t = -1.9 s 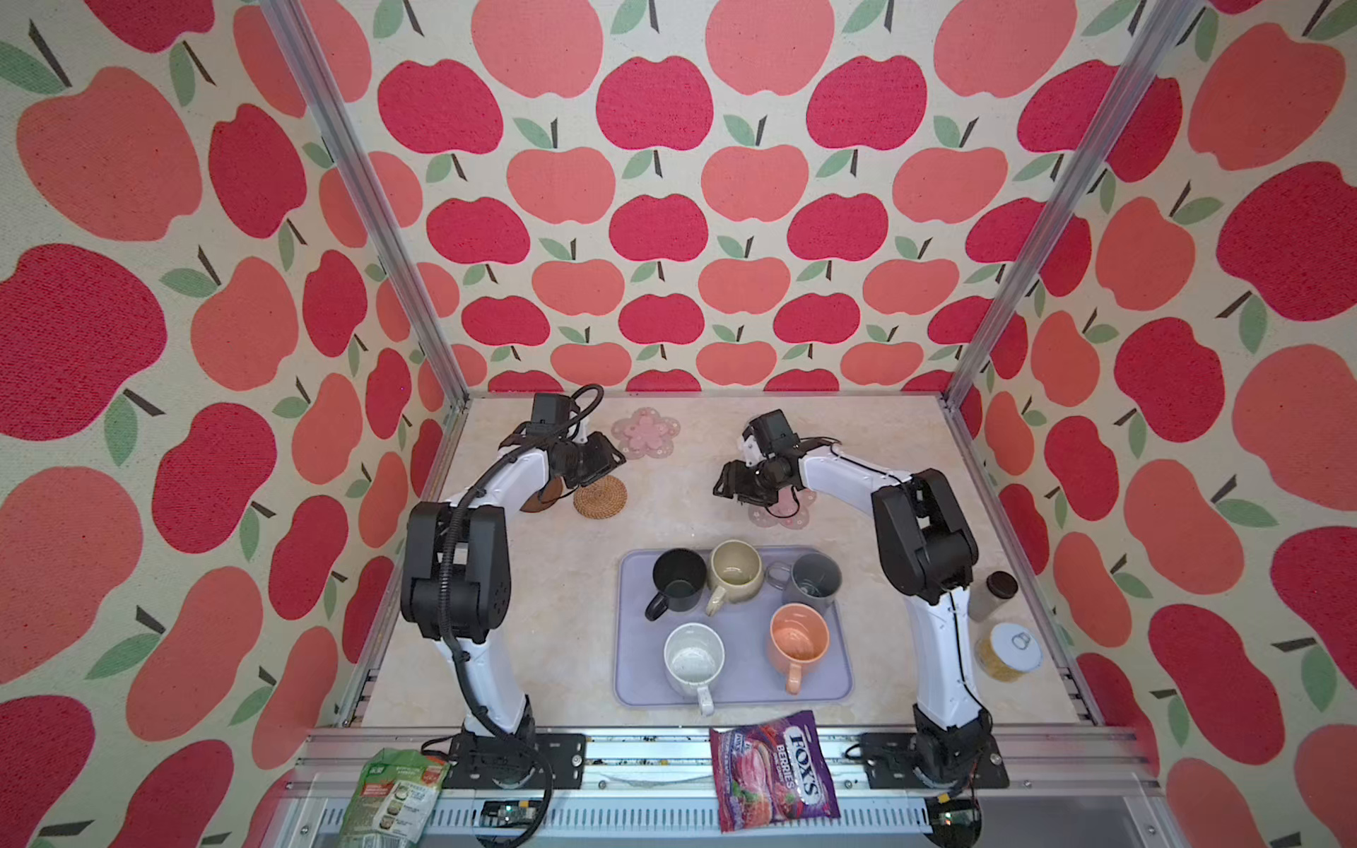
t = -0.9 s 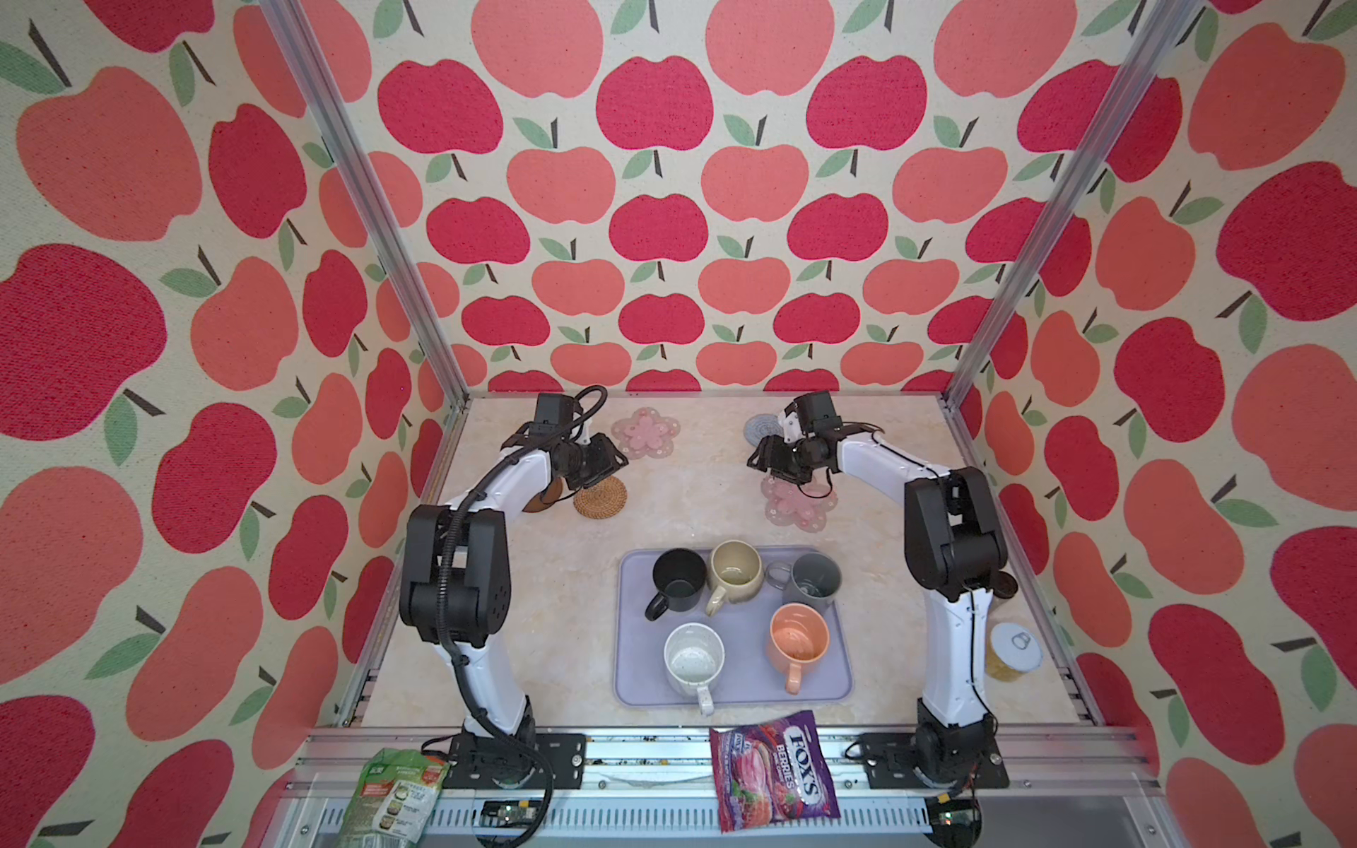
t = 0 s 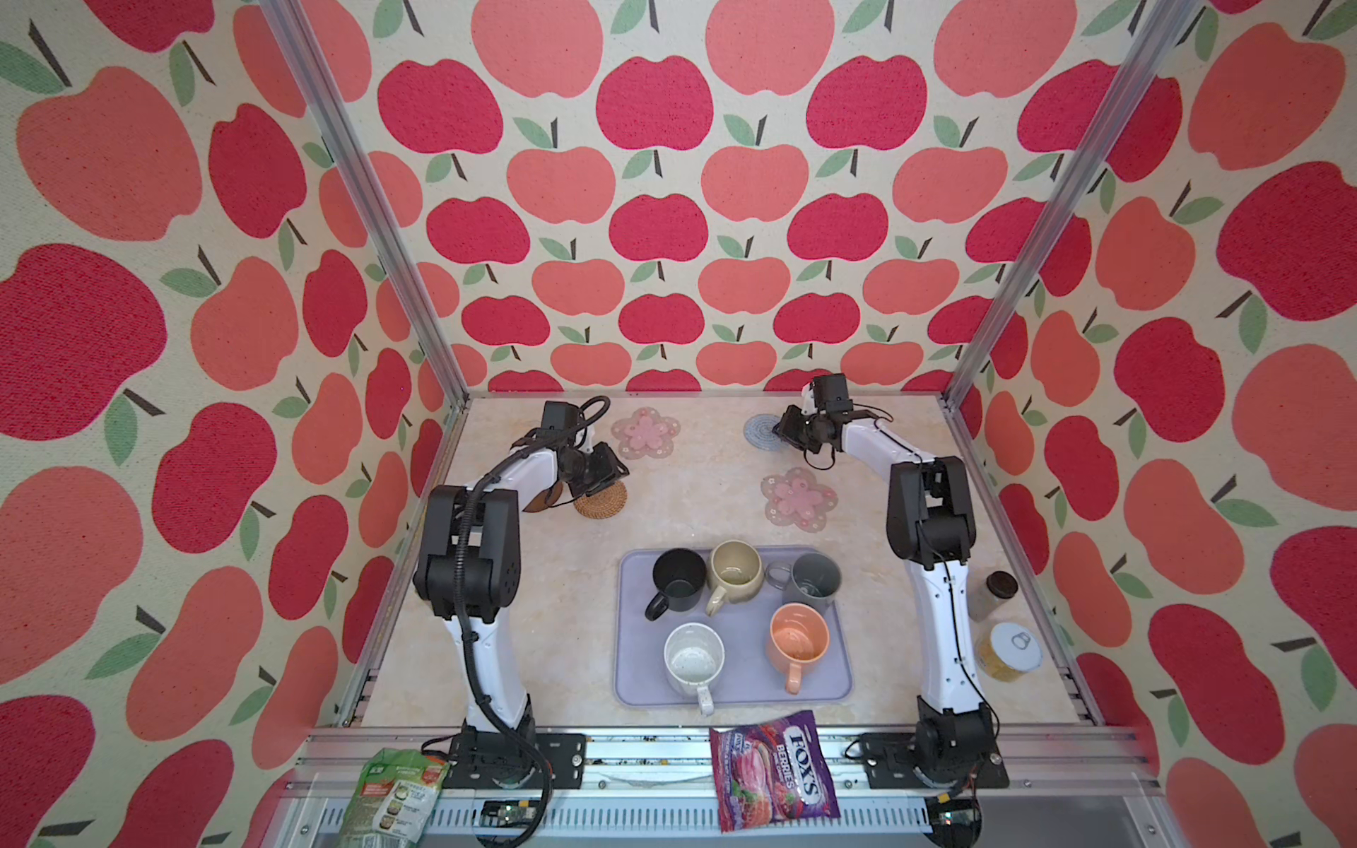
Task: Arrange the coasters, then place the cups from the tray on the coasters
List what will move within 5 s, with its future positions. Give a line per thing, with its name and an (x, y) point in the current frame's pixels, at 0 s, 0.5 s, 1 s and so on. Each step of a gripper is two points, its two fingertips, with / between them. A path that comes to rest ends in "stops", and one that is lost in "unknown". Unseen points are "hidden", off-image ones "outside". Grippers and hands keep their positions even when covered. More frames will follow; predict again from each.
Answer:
left gripper: (630, 471)/(617, 481) (628, 471)/(615, 481) (625, 471)/(613, 481) (640, 469)/(628, 479) (679, 473)/(665, 484) (718, 478)/(703, 488) (739, 478)/(724, 488) (694, 461)/(679, 471) (651, 453)/(636, 464) (622, 477)/(608, 491) (618, 488)/(605, 503)
right gripper: (772, 428)/(782, 439) (761, 430)/(772, 439) (742, 430)/(755, 441) (761, 411)/(772, 422) (779, 435)/(790, 446) (797, 458)/(808, 470) (813, 478)/(824, 490) (818, 481)/(829, 494) (820, 485)/(831, 497) (807, 492)/(820, 503) (804, 493)/(816, 505)

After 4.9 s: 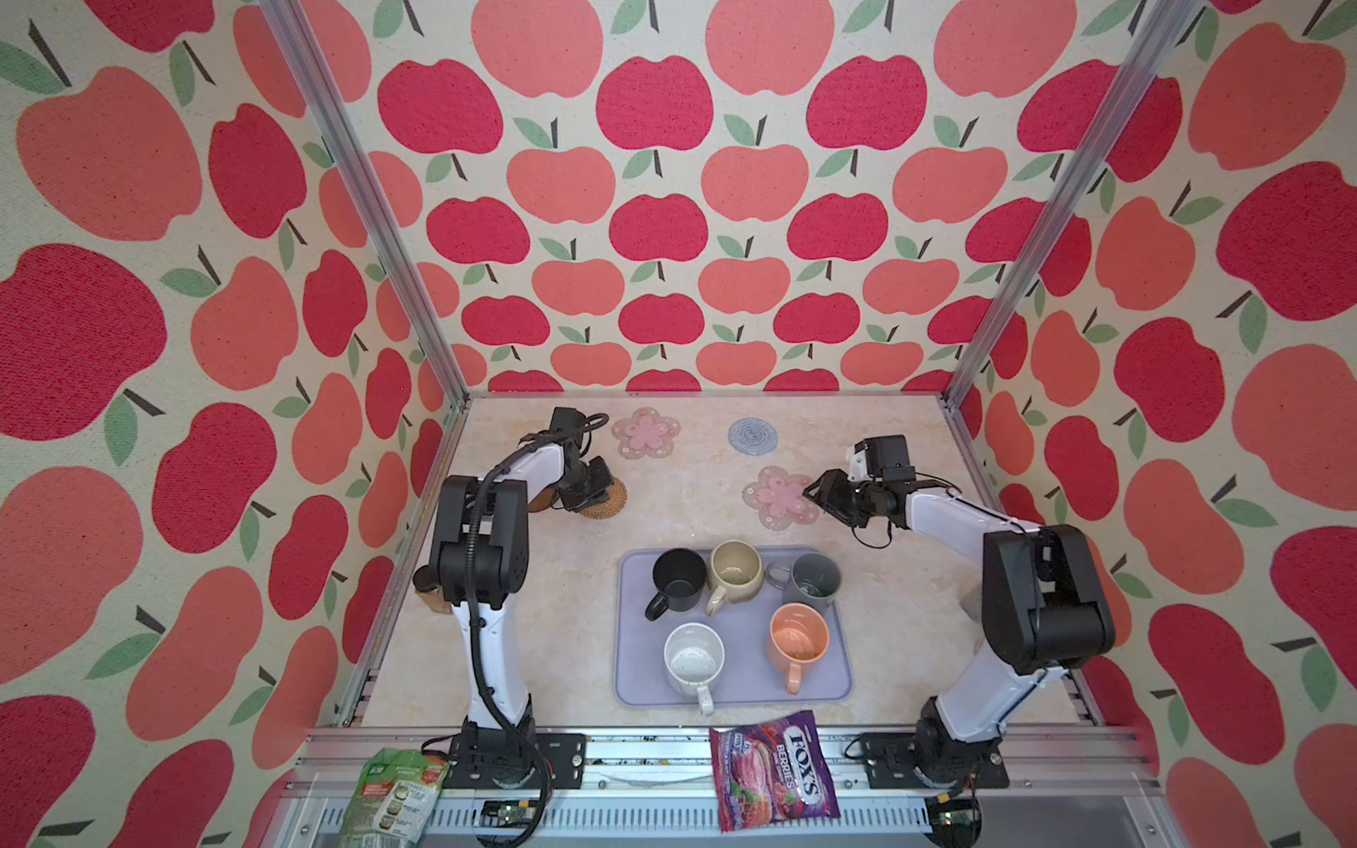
tan woven coaster: (600, 496) (633, 499) (670, 500) (694, 500) stops
left gripper: (611, 488)/(598, 502) (647, 491)/(634, 504) (683, 493)/(670, 505) (708, 495)/(695, 506) (715, 496)/(702, 507) (676, 492)/(663, 503) (611, 485)/(597, 496) (558, 482)/(543, 495) stops
right gripper: (804, 492)/(816, 505) (804, 496)/(816, 508) (806, 501)/(819, 511) (810, 504)/(822, 514) (815, 506)/(825, 516) (818, 504)/(829, 516) (821, 501)/(832, 513) (826, 496)/(837, 509) stops

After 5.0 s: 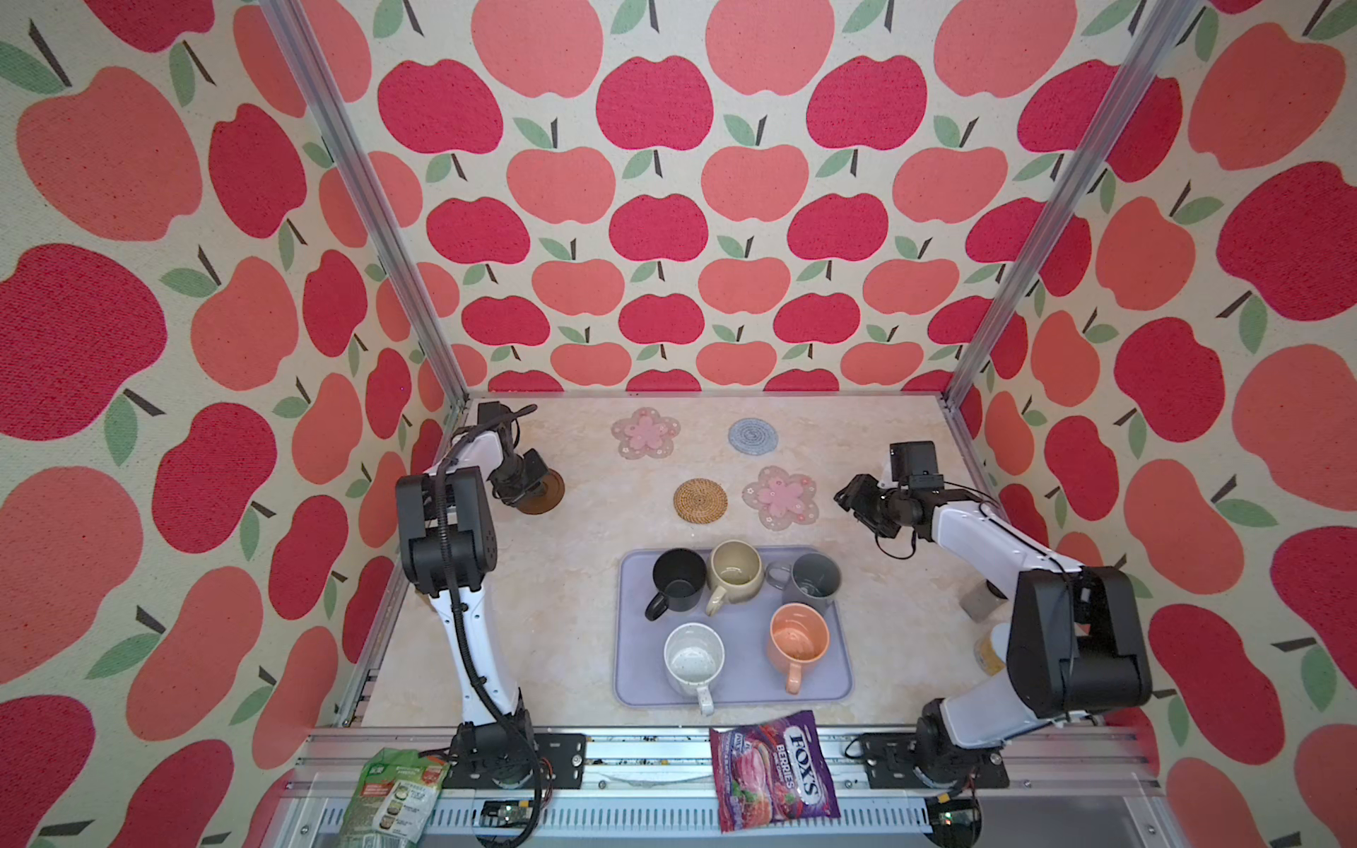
dark brown round coaster: (539, 490) (566, 496) (600, 498) (610, 500) stops
left gripper: (547, 481)/(534, 496) (577, 485)/(564, 500) (607, 489)/(594, 504) (616, 490)/(603, 505) (617, 490)/(604, 505) (606, 471)/(592, 483) (600, 484)/(586, 494) (604, 528)/(591, 537) (602, 558)/(589, 566) stops
right gripper: (833, 496)/(844, 509) (835, 496)/(846, 509) (837, 500)/(848, 512) (838, 504)/(848, 516) (836, 503)/(846, 516) (838, 498)/(849, 511) (843, 505)/(851, 518) (847, 521)/(854, 538) (845, 538)/(851, 556) (859, 573)/(865, 592) (827, 629)/(835, 648)

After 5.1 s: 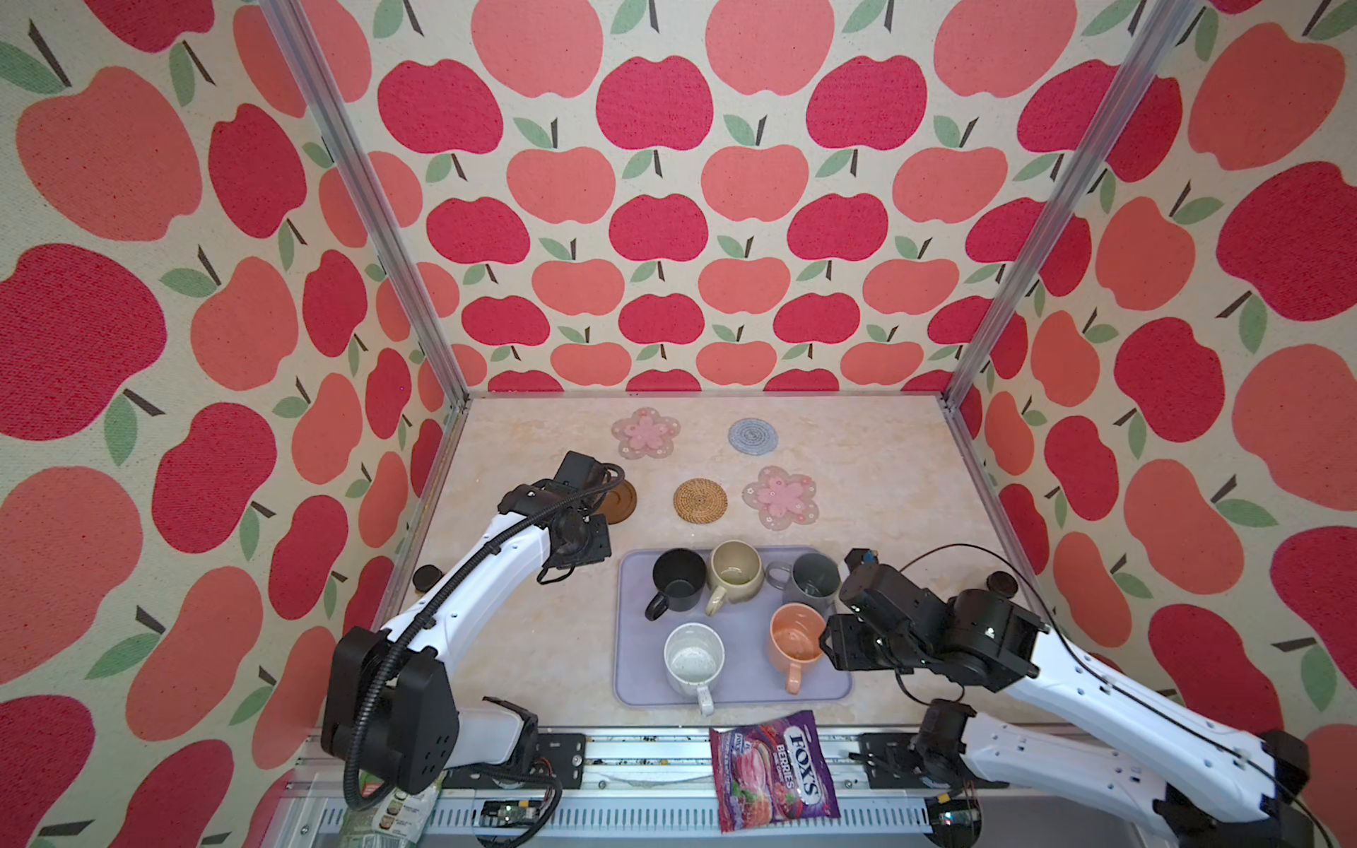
right gripper: (821, 640)/(829, 659) (813, 666)/(821, 683) (800, 674)/(811, 688) (791, 674)/(807, 683) (782, 674)/(804, 678) (786, 672)/(804, 677) (800, 670)/(814, 675) stops

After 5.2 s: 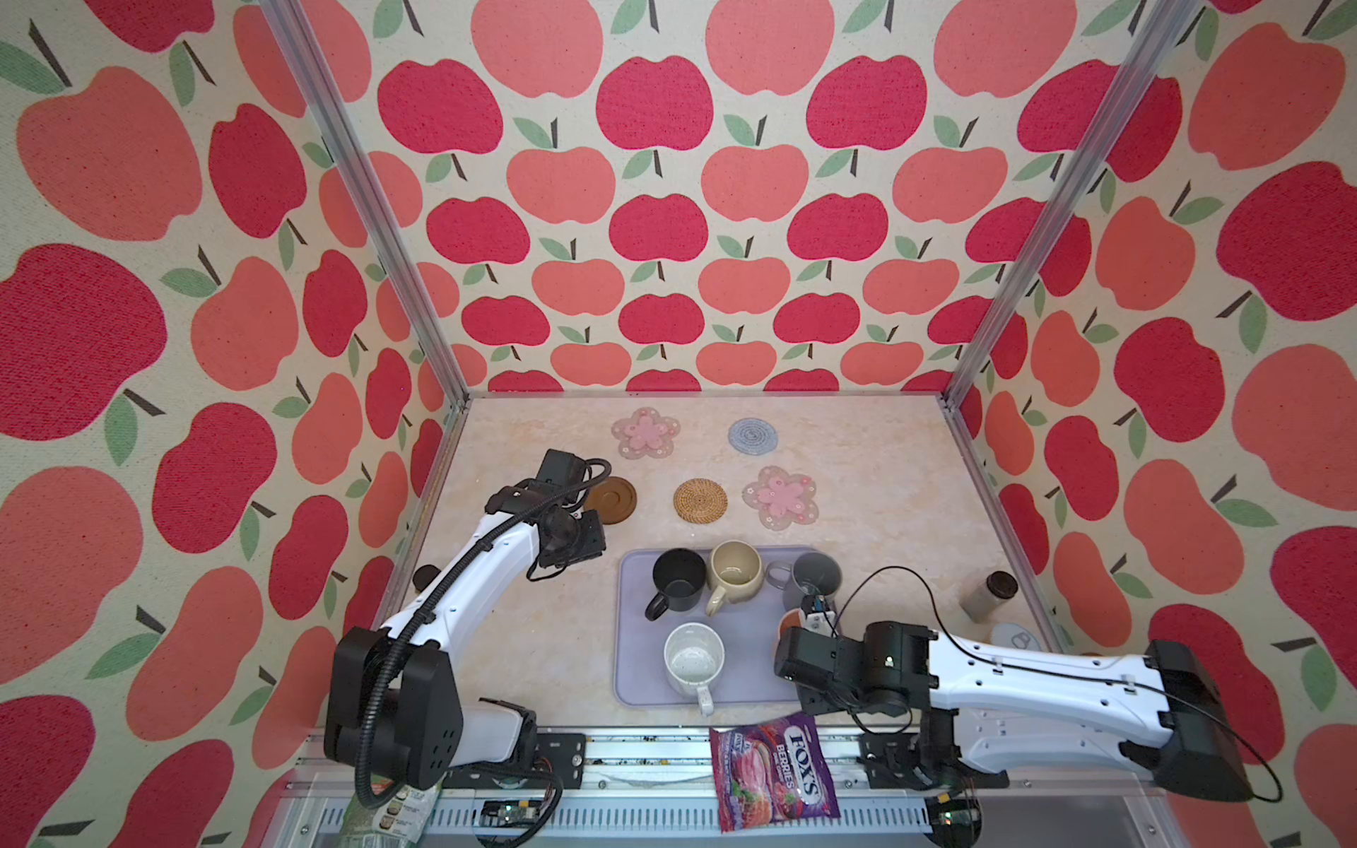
orange mug: (806, 644) (827, 641) (863, 630) (896, 603) (894, 557) (863, 506) (826, 470) (796, 441) (778, 426) (770, 418) (764, 414)
left gripper: (602, 549)/(589, 558) (605, 547)/(592, 555) (609, 541)/(596, 550) (615, 528)/(602, 537) (615, 505)/(600, 514) (607, 489)/(592, 497) (602, 478)/(587, 486) (597, 469)/(582, 477) (593, 465)/(578, 473) stops
right gripper: (799, 674)/(810, 676) (823, 670)/(834, 672) (858, 662)/(869, 664) (893, 636)/(904, 638) (895, 583)/(905, 586) (868, 526)/(878, 528) (832, 486)/(842, 488) (800, 454)/(810, 457) (780, 436)/(788, 438) (769, 427)/(778, 429) (762, 423)/(770, 425)

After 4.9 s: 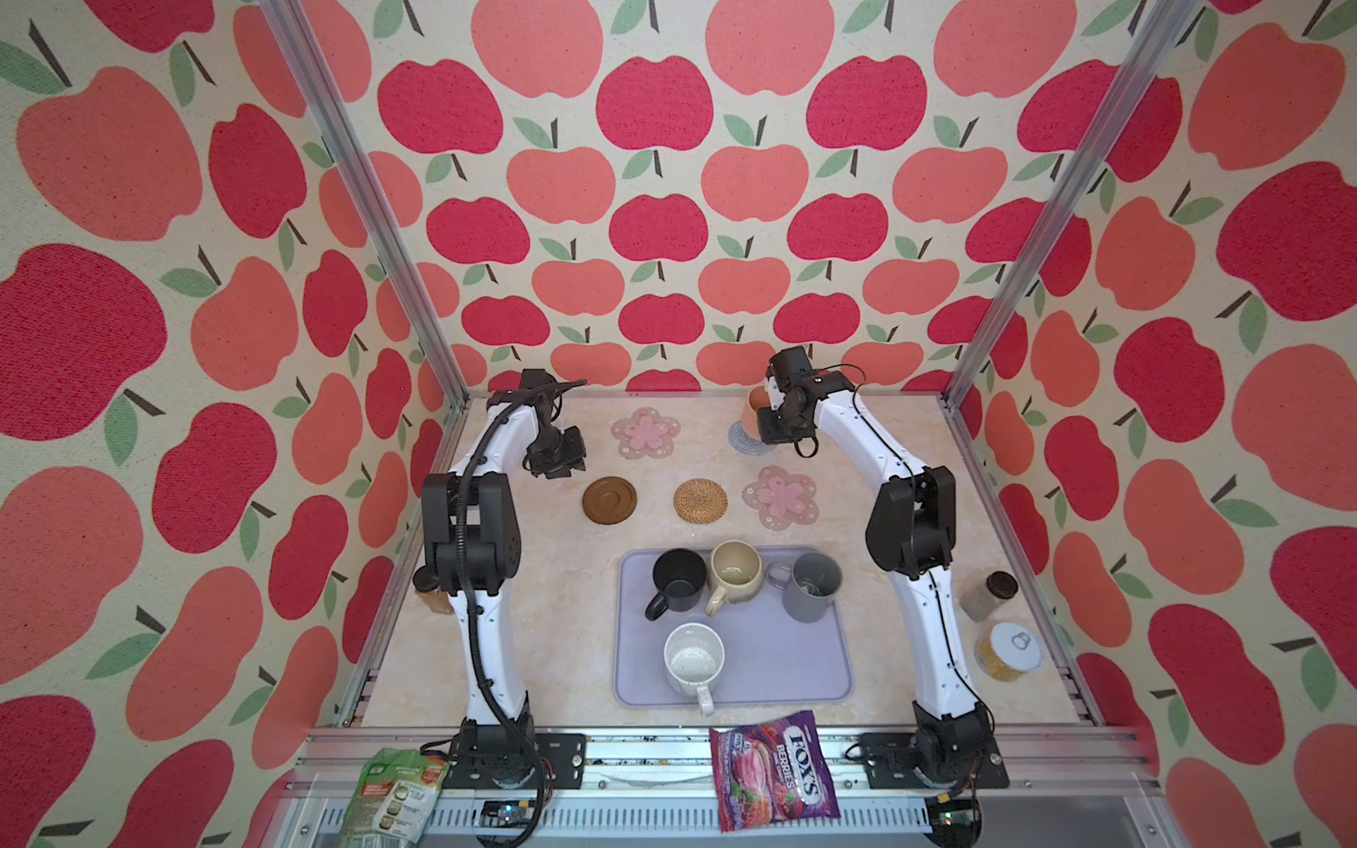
left gripper: (585, 464)/(570, 473) (585, 464)/(570, 472) (585, 463)/(570, 471) (585, 462)/(570, 471) (585, 462)/(570, 471) (585, 462)/(570, 471) (587, 462)/(572, 471) (591, 466)/(576, 475) (592, 466)/(577, 475) (593, 488)/(578, 496) (605, 521)/(591, 529)
right gripper: (763, 422)/(772, 424) (759, 425)/(767, 427) (758, 427)/(766, 429) (757, 428)/(765, 430) (755, 428)/(766, 430) (753, 425)/(767, 429) (753, 424)/(768, 428) (749, 426)/(764, 430) (766, 422)/(779, 428) (798, 461)/(811, 467) (832, 510)/(845, 516)

